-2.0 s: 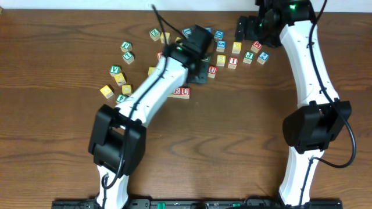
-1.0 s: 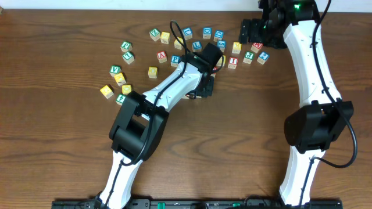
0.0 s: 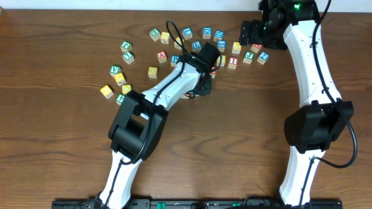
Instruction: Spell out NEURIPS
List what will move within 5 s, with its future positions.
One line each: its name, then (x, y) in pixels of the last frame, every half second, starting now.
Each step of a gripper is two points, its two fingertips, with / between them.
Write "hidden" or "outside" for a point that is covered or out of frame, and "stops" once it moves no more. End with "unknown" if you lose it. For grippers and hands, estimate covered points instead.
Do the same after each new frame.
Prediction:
robot's left gripper: (198, 90)/(205, 91) (197, 91)/(206, 92) (197, 91)/(206, 92) (193, 77)/(204, 78) (177, 58)/(188, 59) (147, 53)/(158, 51) (136, 51)/(147, 49) (136, 49)/(147, 48) (124, 47)/(135, 46) (120, 46)/(132, 45) (120, 46)/(132, 45)
robot's right gripper: (240, 40)/(268, 44) (240, 40)/(268, 44) (240, 40)/(268, 44) (240, 40)/(268, 44) (240, 40)/(268, 44) (233, 41)/(261, 43) (220, 41)/(247, 41) (207, 42)/(233, 41) (214, 44)/(238, 45) (225, 57)/(243, 60) (229, 56)/(245, 59)

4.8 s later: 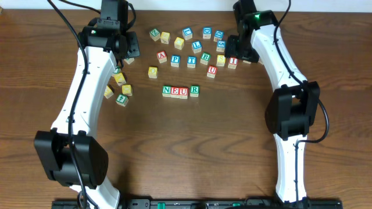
red I block: (233, 63) (233, 63) (233, 63) (234, 64) (235, 64) (229, 68) (216, 78) (207, 88) (205, 91) stops
robot's left gripper: (120, 46)/(132, 45) (120, 47)/(132, 45) (120, 46)/(132, 45) (120, 46)/(132, 45) (120, 46)/(132, 45) (120, 46)/(132, 45) (120, 46)/(132, 45) (120, 46)/(132, 45) (120, 46)/(132, 45) (120, 46)/(132, 45) (99, 47)/(111, 45)
robot's right gripper: (230, 55)/(247, 59) (229, 57)/(243, 59) (230, 60)/(240, 62) (231, 61)/(239, 62) (233, 65)/(239, 65) (231, 62)/(237, 63) (207, 77)/(214, 76) (202, 89)/(208, 89) (199, 93)/(210, 92) (194, 57)/(208, 57) (170, 45)/(183, 44)

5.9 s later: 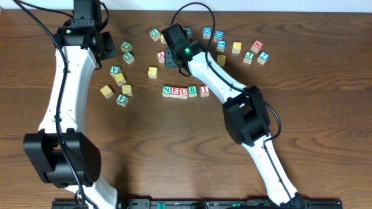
blue P block: hidden hidden hidden (212, 59) (218, 81) (217, 88) (215, 89) stops
robot's right gripper: (170, 58)/(181, 58) (173, 59)/(178, 58) (176, 55)/(182, 54) (209, 54)/(216, 54) (216, 81)/(222, 80) (213, 85)/(220, 84) (209, 87)/(218, 87) (207, 87)/(217, 87) (210, 77)/(222, 77) (210, 44)/(222, 44) (224, 40)/(237, 41)

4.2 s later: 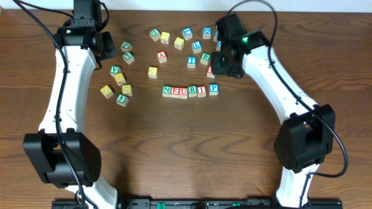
robot's left gripper: (94, 50)/(107, 48) (94, 50)/(107, 47) (94, 50)/(107, 47) (98, 50)/(110, 47) (102, 51)/(114, 48) (103, 52)/(115, 49) (103, 48)/(114, 45) (113, 45)/(125, 43) (119, 43)/(131, 41) (117, 43)/(129, 40) (101, 44)/(113, 40)
robot's right gripper: (214, 67)/(226, 67) (212, 42)/(225, 42) (227, 40)/(240, 41) (227, 40)/(240, 41) (227, 40)/(240, 41) (227, 40)/(240, 41) (226, 40)/(240, 41) (225, 37)/(240, 38) (236, 34)/(251, 37) (238, 36)/(252, 39) (221, 45)/(235, 47)

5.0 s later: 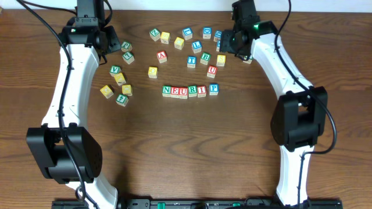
yellow S block: (221, 60) (221, 60) (221, 60) (221, 60) (222, 61) (227, 60) (229, 75) (224, 89) (224, 88) (223, 85) (220, 82)
robot's left gripper: (101, 44)/(113, 40) (100, 47)/(112, 43) (98, 46)/(110, 44) (88, 48)/(101, 45) stops
robot's right gripper: (221, 45)/(235, 47) (216, 53)/(229, 54) (216, 54)/(228, 54) (217, 55)/(226, 55) (219, 58)/(225, 58) (223, 59)/(228, 59) (229, 67)/(234, 67) (219, 86)/(224, 86) (221, 84)/(226, 84) (220, 81)/(225, 81) (216, 81)/(221, 81)

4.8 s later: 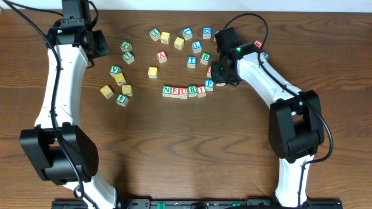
yellow S block: (220, 81) (220, 84) (219, 86) (219, 88) stops
robot's right gripper: (217, 78)/(223, 78) (215, 82)/(223, 82) (214, 82)/(224, 82) (204, 70)/(206, 69) (201, 77)/(204, 76) (203, 80)/(205, 80) (204, 82)/(205, 82) (206, 72)/(209, 72) (215, 74)/(215, 74) (217, 77)/(217, 77) (219, 83)/(219, 83)

